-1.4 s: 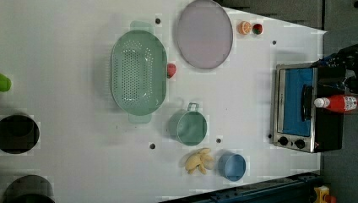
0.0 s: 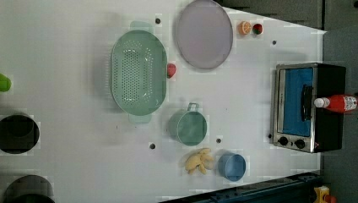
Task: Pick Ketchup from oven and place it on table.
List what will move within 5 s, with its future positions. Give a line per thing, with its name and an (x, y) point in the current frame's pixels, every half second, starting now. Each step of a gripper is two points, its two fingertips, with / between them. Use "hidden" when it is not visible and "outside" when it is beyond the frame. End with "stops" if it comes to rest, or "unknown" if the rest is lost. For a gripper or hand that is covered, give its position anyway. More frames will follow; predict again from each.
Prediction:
red ketchup bottle: (338, 103) (338, 103) (338, 103) (343, 102) (353, 99) (336, 77) (292, 80) (256, 91) (235, 112) (229, 108) (229, 108)
robot gripper: outside outside (344, 94)/(346, 112) (345, 93)/(347, 112) outside (327, 54)/(334, 75) (289, 67)/(298, 85) (256, 78)/(265, 95) (236, 98)/(245, 114) (242, 85)/(254, 104) (288, 63)/(299, 87)

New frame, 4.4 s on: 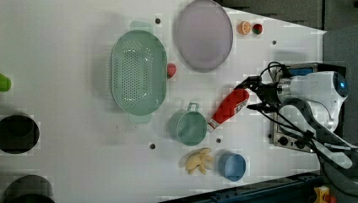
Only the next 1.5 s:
robot gripper: (234, 89)/(247, 107) (274, 69)/(287, 92) (335, 43)/(343, 71) (336, 49)/(346, 77)

